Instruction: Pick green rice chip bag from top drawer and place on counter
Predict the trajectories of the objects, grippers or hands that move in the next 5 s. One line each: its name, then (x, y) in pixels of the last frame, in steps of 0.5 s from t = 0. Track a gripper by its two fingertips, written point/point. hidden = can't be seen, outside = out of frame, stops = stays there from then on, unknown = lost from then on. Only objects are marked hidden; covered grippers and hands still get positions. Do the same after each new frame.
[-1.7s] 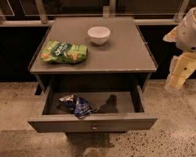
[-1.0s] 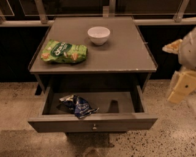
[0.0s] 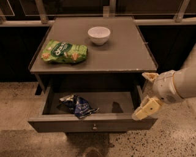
robot gripper: (134, 118)/(143, 75) (126, 122)/(137, 85) (117, 122)/(128, 91) (116, 122)/(128, 92) (111, 118)/(123, 89) (105, 111)/(115, 85) (100, 105)/(108, 82) (99, 107)/(109, 83) (95, 112)/(108, 86) (90, 108)/(106, 84) (88, 103)/(104, 81)

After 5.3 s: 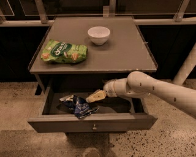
blue chip bag: (79, 106) (79, 106) (79, 106) (79, 106) (79, 106) (79, 106) (77, 106) (77, 104) (77, 101) stops
robot gripper: (87, 101)/(103, 81) (88, 101)/(104, 82) (86, 101)/(102, 82) (84, 102)/(100, 84) (83, 105)/(98, 87) (81, 108)/(96, 91) (79, 111)/(92, 95) (80, 110)/(90, 96) (82, 106)/(88, 98) (86, 103)/(88, 100) (87, 102)/(88, 100)

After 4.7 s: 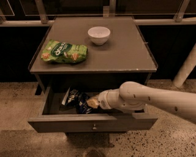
blue chip bag: (78, 101) (78, 101) (79, 102) (81, 103) (83, 101) (83, 97) (83, 93) (85, 87) (94, 77) (103, 67) (108, 62)
robot gripper: (87, 102)/(88, 100) (87, 102)/(88, 100) (89, 101)/(89, 99) (90, 99)/(91, 97) (92, 95)/(93, 93) (91, 89)/(92, 88) (90, 84)/(91, 82) (92, 77)/(93, 75) (102, 66)/(103, 64) (111, 57)/(113, 54) (117, 51)/(119, 49)

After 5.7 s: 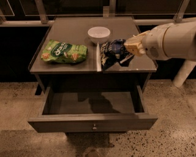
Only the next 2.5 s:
blue chip bag: (115, 54) (120, 52) (125, 49) (128, 47) (128, 48) (128, 50)
robot gripper: (124, 44)/(126, 42) (130, 42)/(131, 40) (135, 40)/(136, 38) (138, 38)/(139, 36) stops

